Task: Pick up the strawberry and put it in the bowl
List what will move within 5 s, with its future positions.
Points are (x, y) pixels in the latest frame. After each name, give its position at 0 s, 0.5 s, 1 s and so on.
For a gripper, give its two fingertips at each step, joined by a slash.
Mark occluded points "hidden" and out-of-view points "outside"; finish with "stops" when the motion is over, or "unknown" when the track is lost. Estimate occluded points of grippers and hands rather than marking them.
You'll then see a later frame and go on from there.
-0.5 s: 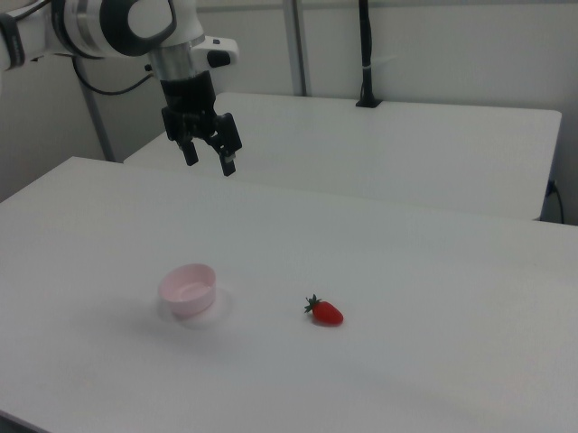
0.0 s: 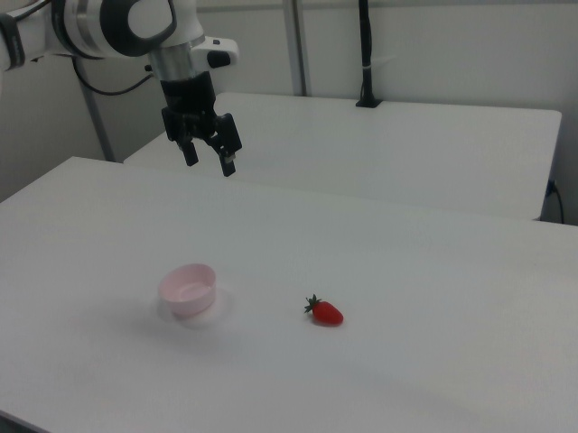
red strawberry: (325, 312) (325, 312) (325, 312) (323, 310) (315, 303) (308, 296) (275, 292) (223, 290) (182, 289) stops
gripper: (230, 175)/(196, 166) (256, 188)/(214, 183) (302, 231)/(253, 236) (347, 292)/(306, 309) (344, 310)/(321, 322) (330, 303)/(311, 311) (293, 283)/(273, 289) (226, 260)/(204, 264) (212, 258)/(174, 264) (216, 215)/(178, 215) (217, 186)/(183, 179)

